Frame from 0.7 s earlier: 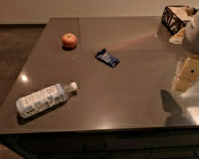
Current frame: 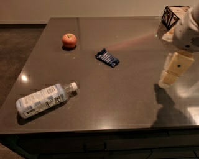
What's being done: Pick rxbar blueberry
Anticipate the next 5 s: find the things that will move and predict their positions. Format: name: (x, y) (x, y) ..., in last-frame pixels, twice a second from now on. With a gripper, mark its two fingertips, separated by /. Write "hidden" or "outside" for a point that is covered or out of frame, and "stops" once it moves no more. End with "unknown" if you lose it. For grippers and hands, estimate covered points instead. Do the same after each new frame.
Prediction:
dark blue RXBAR blueberry bar: (107, 58) (107, 58) (107, 58) (107, 58) (107, 58) (107, 58) (107, 58) (107, 58) (108, 56) (108, 52) (106, 46)
robot gripper: (162, 86)/(163, 38) (146, 76)/(154, 36) (129, 66)/(145, 35) (119, 64)/(134, 37) (111, 64)/(127, 40) (106, 65)/(121, 43) (104, 66)/(117, 45) (104, 64)/(112, 51) (105, 61)/(111, 52) (106, 57)/(111, 49) (104, 52)/(109, 43)

